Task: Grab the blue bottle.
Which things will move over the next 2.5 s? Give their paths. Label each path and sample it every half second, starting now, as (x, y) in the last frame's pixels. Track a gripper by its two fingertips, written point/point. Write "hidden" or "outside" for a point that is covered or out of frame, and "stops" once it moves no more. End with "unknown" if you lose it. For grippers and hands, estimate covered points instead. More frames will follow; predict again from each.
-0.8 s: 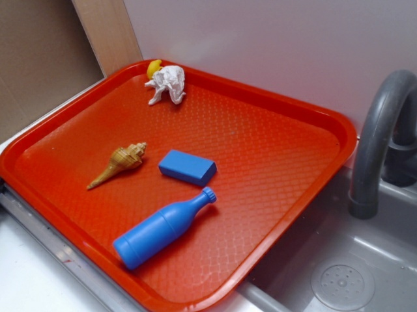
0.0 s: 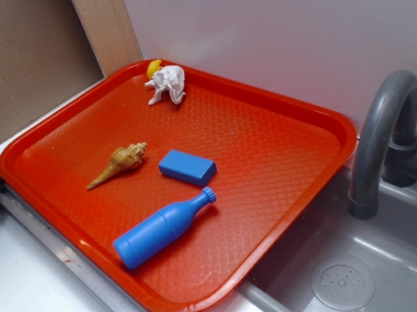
blue plastic bottle: (162, 229) (162, 229) (162, 229) (160, 229) (156, 227) (154, 226)
robot's right gripper: outside (57, 77)/(77, 91) (110, 153)/(134, 175) (132, 215)/(154, 252) (147, 244)/(167, 281) (127, 227)/(147, 258)

